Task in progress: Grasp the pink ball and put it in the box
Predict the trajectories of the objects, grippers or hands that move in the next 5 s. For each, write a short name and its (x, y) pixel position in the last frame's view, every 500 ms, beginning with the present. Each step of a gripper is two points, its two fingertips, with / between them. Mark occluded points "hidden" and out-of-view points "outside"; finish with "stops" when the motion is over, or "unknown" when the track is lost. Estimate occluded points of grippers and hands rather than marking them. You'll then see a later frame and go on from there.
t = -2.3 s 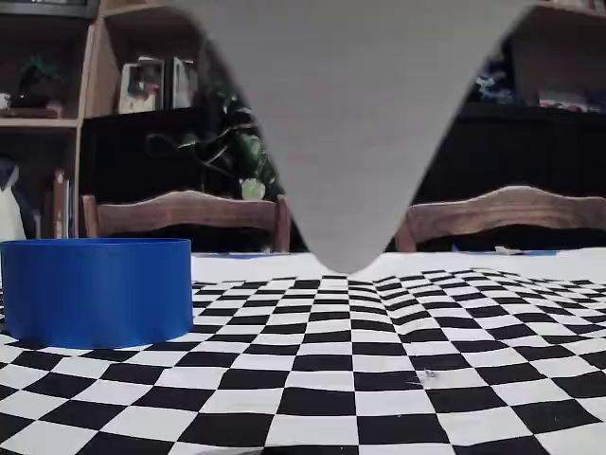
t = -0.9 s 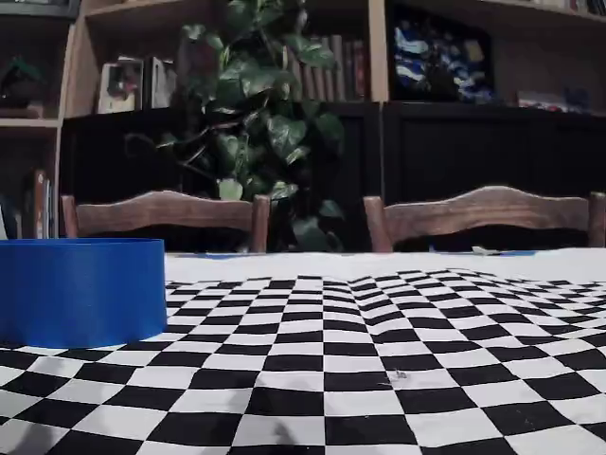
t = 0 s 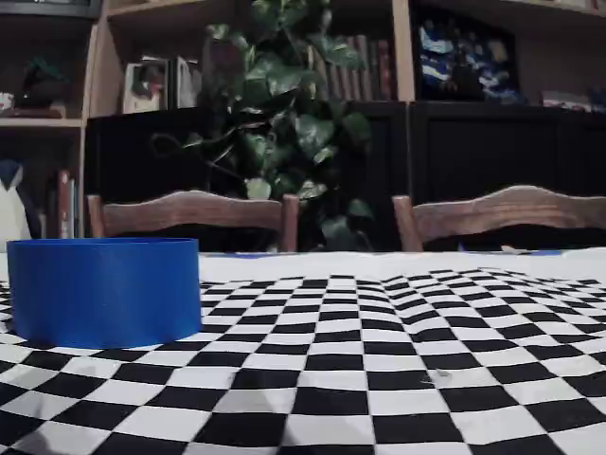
pink ball: hidden hidden hidden hidden (217, 326) (229, 326) (238, 326) (245, 326) (250, 326) stops
robot gripper: outside outside outside outside outside outside (153, 47)/(377, 56) (149, 102)/(379, 112) (149, 146)/(380, 157) (153, 173)/(379, 186) (157, 200)/(378, 215)

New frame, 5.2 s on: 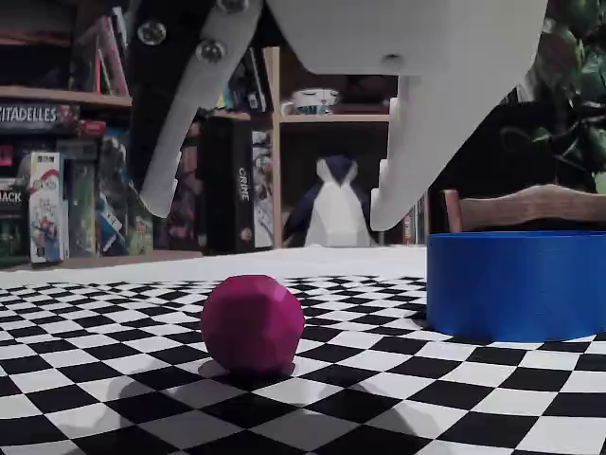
pink ball: (253, 325) (253, 325) (253, 325) (256, 325) (262, 325) (267, 324) (268, 324) (273, 324) (277, 323) stops
robot gripper: (159, 211)/(378, 227) (166, 226)/(376, 241) (173, 241)/(375, 256) (177, 256)/(373, 270) (180, 270)/(372, 283) (184, 282)/(371, 295) (188, 288)/(370, 301) (191, 299)/(370, 312) (193, 310)/(370, 323) (195, 320)/(369, 332) (196, 323)/(369, 335)

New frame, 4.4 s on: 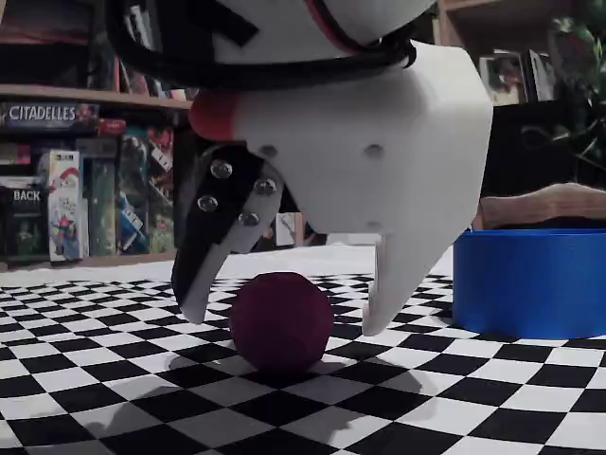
pink ball: (281, 323) (281, 323) (281, 323) (281, 323) (281, 323) (281, 323) (301, 319) (321, 301) (320, 264) (319, 218) (317, 159)
robot gripper: (195, 319)/(369, 332) (196, 322)/(369, 334) (197, 326)/(369, 337) (198, 328)/(368, 339) (198, 328)/(368, 339) (196, 337)/(369, 349) (231, 348)/(371, 355) (266, 340)/(372, 341) (266, 304)/(370, 305) (265, 260)/(369, 260) (263, 203)/(368, 203)

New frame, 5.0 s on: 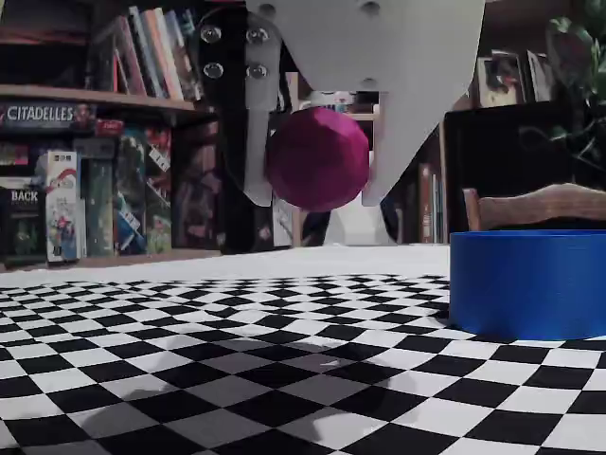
pink ball: (317, 159) (317, 129) (315, 108) (314, 95) (314, 91) (315, 102) (316, 114) (317, 129) (317, 145) (317, 163) (317, 174)
robot gripper: (263, 203)/(368, 203) (261, 173)/(368, 174) (261, 152)/(366, 153) (261, 138)/(365, 138) (262, 133)/(364, 133) (265, 143)/(364, 143) (267, 154)/(364, 154) (271, 166)/(362, 166) (273, 181)/(360, 181) (276, 196)/(358, 196) (278, 204)/(357, 205)

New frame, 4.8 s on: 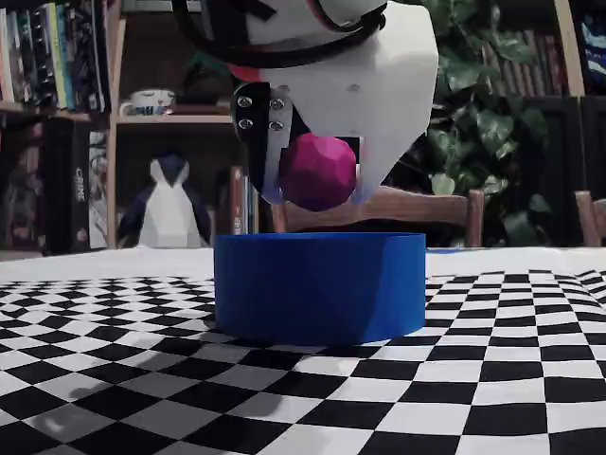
pink ball: (317, 172) (318, 179) (318, 186) (318, 193) (318, 193) (318, 193) hidden hidden hidden hidden hidden
robot gripper: (277, 202)/(357, 203) (279, 208)/(356, 209) (280, 214)/(356, 215) (281, 220)/(355, 221) (281, 220)/(355, 221) (281, 220)/(355, 221) (256, 160)/(350, 172) (214, 60)/(343, 91) (210, 33)/(339, 70) (263, 114)/(342, 140) (315, 196)/(345, 211)

